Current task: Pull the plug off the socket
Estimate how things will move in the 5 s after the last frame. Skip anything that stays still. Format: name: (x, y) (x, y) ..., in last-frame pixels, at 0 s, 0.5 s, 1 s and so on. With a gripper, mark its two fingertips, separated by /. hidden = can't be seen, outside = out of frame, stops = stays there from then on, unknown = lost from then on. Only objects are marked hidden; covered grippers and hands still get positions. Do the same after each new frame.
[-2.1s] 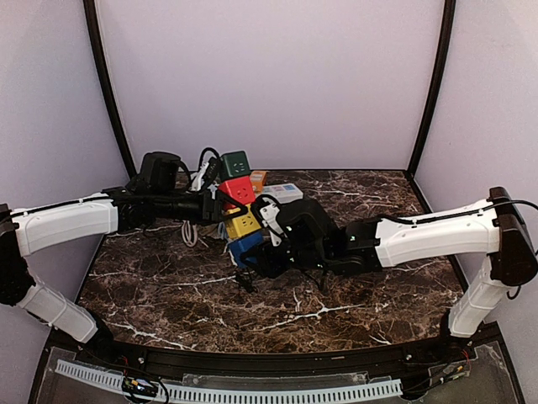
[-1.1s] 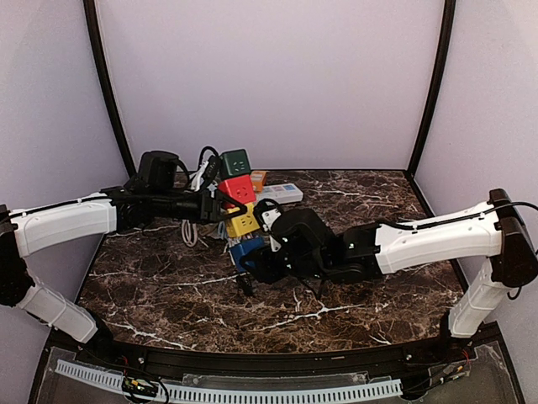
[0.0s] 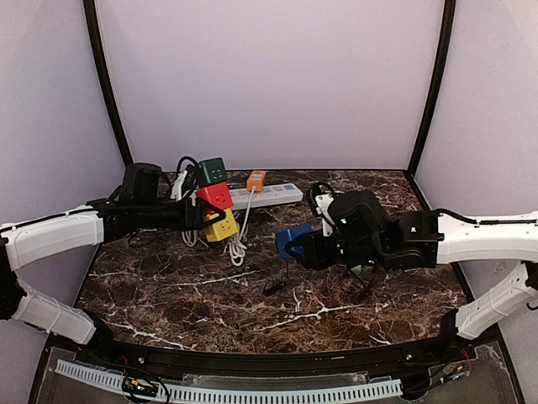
blue cube socket: (294, 242) (308, 242) (300, 245) (298, 246) (297, 246) (294, 244) (286, 248) (281, 255) (280, 258) stops
yellow cube socket: (220, 226) (195, 284) (192, 300) (191, 295) stops
red cube socket: (214, 198) (189, 258) (186, 274) (190, 272) stops
dark green cube socket: (211, 173) (183, 235) (181, 253) (190, 256) stops
black plug adapter with cable: hidden (293, 246) (284, 249) (281, 251) (278, 251) (268, 250) (256, 258) (253, 265) (251, 270) stops
robot's left gripper: (213, 217)/(224, 215) (188, 279)/(198, 273) (184, 296)/(195, 289) (180, 296)/(197, 286) (163, 257)/(187, 253) (222, 223)/(231, 239) (253, 242)/(247, 261) (255, 261)/(250, 271) (255, 268)/(253, 272) stops
robot's right gripper: (290, 247)/(310, 241) (305, 247)/(323, 241) (299, 251)/(316, 244) (297, 253)/(314, 246) (297, 252)/(312, 245) (298, 246)/(305, 240) (298, 255)/(297, 249) (293, 259)/(292, 254) stops

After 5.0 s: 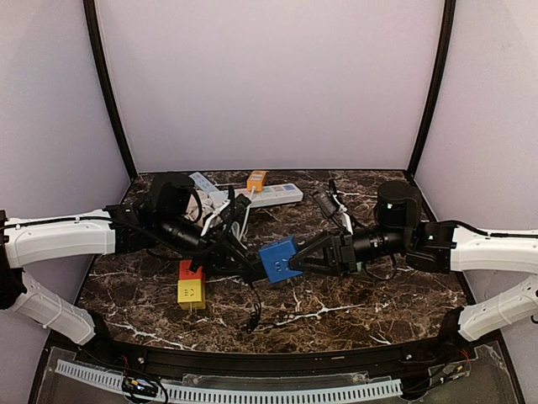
blue cube socket: (280, 259) (281, 259) (282, 263) (282, 258) (284, 257) (286, 256) (287, 255) (289, 251) (292, 254) (296, 251) (318, 236)
black plug adapter with cable: (252, 271) (253, 271) (253, 275) (254, 271) (256, 270) (258, 269) (259, 268) (262, 265) (262, 267) (262, 269) (253, 265)
robot's left gripper: (256, 269)/(253, 273) (256, 268)/(254, 273) (255, 272)/(253, 276) (257, 267)/(255, 272) (258, 267)/(256, 272) (259, 263)/(257, 268) (259, 264)/(257, 270) (261, 258)/(260, 264) (261, 261)/(259, 267) (261, 263)/(259, 268) (254, 267)/(253, 272)
robot's right gripper: (292, 262)/(293, 256) (293, 262)/(293, 256) (294, 267)/(292, 261) (294, 260)/(295, 255) (298, 263)/(297, 257) (297, 256)/(299, 250) (300, 261)/(299, 254) (301, 252)/(303, 245) (305, 259)/(304, 251) (306, 257)/(307, 250) (320, 243)/(329, 238)

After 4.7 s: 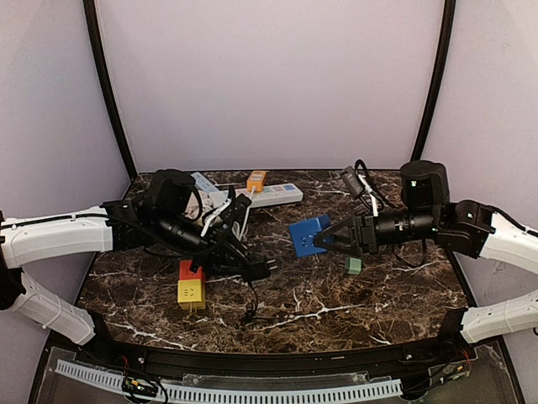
blue cube socket: (310, 236) (325, 236) (359, 239) (366, 241) (363, 241) (363, 241) hidden (363, 241) hidden hidden hidden
black plug adapter with cable: (256, 270) (250, 261) (238, 240) (235, 232) (237, 234) (241, 237) (245, 238) (261, 239) (297, 242) (330, 245) (332, 248)
robot's left gripper: (255, 266)/(253, 271) (248, 254)/(249, 260) (231, 228)/(234, 231) (232, 229)/(234, 233) (233, 229)/(235, 233) (238, 235)/(240, 238) (243, 237)/(243, 240) (241, 234)/(244, 240) (202, 228)/(226, 239) (168, 263)/(197, 267) (173, 276)/(202, 278)
robot's right gripper: (317, 241)/(324, 236) (326, 239)/(342, 236) (362, 241)/(381, 239) (360, 239)/(378, 237) (352, 234)/(381, 232) (298, 248)/(319, 236) (246, 275)/(266, 259) (249, 263)/(251, 262) (296, 222)/(298, 222) (335, 231)/(336, 231) (345, 233)/(347, 233)

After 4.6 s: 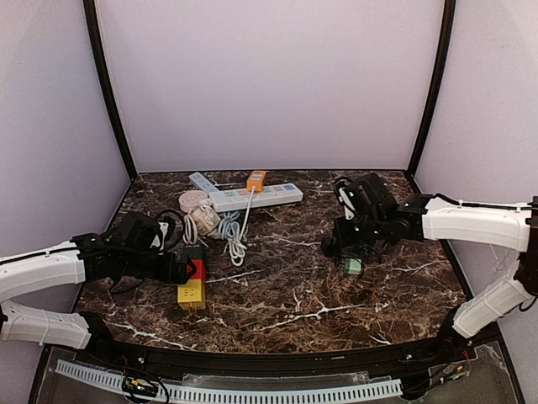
yellow cube socket: (191, 295) (187, 293) (184, 292) (179, 289) (203, 265) (223, 252) (227, 250) (229, 253) (229, 279) (228, 277) (230, 272)
red cube socket: (192, 272) (192, 272) (192, 273) (189, 268) (221, 245) (243, 233) (247, 232) (250, 235) (249, 259) (247, 257) (248, 253)
dark green cube socket: (193, 256) (196, 256) (198, 256) (199, 250) (241, 226) (266, 213) (270, 212) (272, 217) (266, 239) (264, 237) (265, 233)
robot's left gripper: (166, 264)/(196, 269) (175, 277)/(203, 279) (182, 283)/(201, 285) (174, 281)/(190, 283) (205, 248)/(214, 258) (234, 233)/(239, 252) (233, 235)/(238, 256) (234, 238)/(239, 258) (239, 227)/(247, 262) (246, 232)/(254, 264) (248, 241)/(253, 260)
robot's right gripper: (336, 232)/(338, 231) (345, 233)/(347, 233) (337, 242)/(356, 239) (340, 221)/(364, 219) (320, 233)/(336, 239) (283, 225)/(308, 239) (261, 212)/(279, 222) (261, 216)/(276, 224) (253, 240)/(271, 245) (251, 236)/(269, 240) (252, 232)/(270, 236)

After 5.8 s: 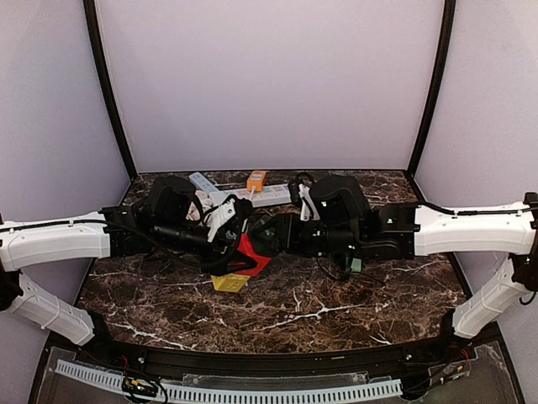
dark green cube socket: (267, 237) (267, 236) (266, 234) (267, 236) (267, 236) (266, 233) (268, 235) (270, 238) (269, 235) (276, 229) (295, 217)
robot's right gripper: (257, 233)/(275, 239) (257, 235)/(275, 241) (254, 232)/(276, 235) (256, 234)/(276, 239) (257, 236)/(276, 242) (255, 233)/(278, 235) (259, 234)/(279, 238) (260, 235)/(279, 240) (257, 234)/(279, 236) (258, 234)/(280, 236) (269, 218)/(286, 225)

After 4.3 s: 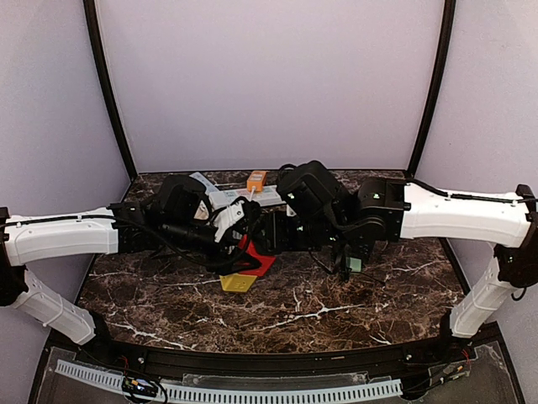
yellow cube socket: (238, 274) (232, 271) (226, 267) (216, 253) (215, 251) (216, 253) (216, 254) (217, 255) (237, 266) (248, 269) (255, 269)
red cube socket: (255, 256) (248, 252) (242, 248) (229, 230) (228, 227) (229, 230) (230, 231) (231, 231) (254, 245) (266, 250) (273, 251)
dark green cube socket: (268, 234) (287, 222) (307, 210) (335, 210) (342, 217) (341, 225) (339, 225) (333, 220) (333, 220) hidden hidden
robot's left gripper: (254, 244)/(259, 264) (253, 247)/(257, 267) (246, 244)/(252, 264) (224, 214)/(232, 231) (227, 217)/(234, 235) (228, 218)/(235, 237) (228, 219)/(236, 238) (229, 220)/(236, 239) (250, 239)/(255, 260) (275, 237)/(280, 258) (273, 238)/(279, 259)
robot's right gripper: (257, 234)/(280, 235) (267, 227)/(286, 233) (286, 210)/(306, 216) (331, 204)/(350, 207) (332, 220)/(349, 221) (333, 226)/(349, 227) (330, 227)/(352, 228) (328, 211)/(354, 214) (305, 197)/(332, 205) (266, 234)/(297, 239) (257, 243)/(283, 248)

